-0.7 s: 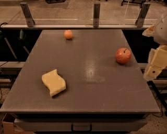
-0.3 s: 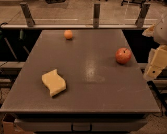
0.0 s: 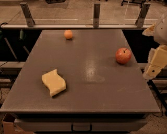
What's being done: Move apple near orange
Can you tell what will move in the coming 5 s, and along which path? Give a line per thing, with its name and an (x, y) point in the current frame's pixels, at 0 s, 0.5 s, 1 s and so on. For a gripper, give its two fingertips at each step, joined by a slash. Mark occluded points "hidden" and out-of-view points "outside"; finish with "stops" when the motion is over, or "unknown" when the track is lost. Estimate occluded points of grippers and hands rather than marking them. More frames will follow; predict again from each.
red apple: (123, 56) (123, 56) (123, 56) (123, 56) (123, 56) (124, 48) (123, 46) (112, 43) (99, 38) (88, 34) (82, 34)
robot gripper: (146, 77)/(143, 33) (139, 69)/(139, 33) (133, 66)/(135, 36) (128, 65)/(129, 40) (122, 65)/(124, 45) (121, 54)/(124, 40) (120, 51)/(122, 38) (109, 47)/(112, 35) (96, 42)/(99, 31) (84, 38)/(88, 28) (78, 37)/(82, 28)

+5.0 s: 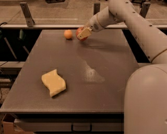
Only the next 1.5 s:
red apple: (82, 34) (80, 35) (79, 36) (78, 36)
robot gripper: (78, 37)/(82, 28) (76, 38)/(80, 30) (75, 40)/(80, 30) (74, 42)/(80, 29)

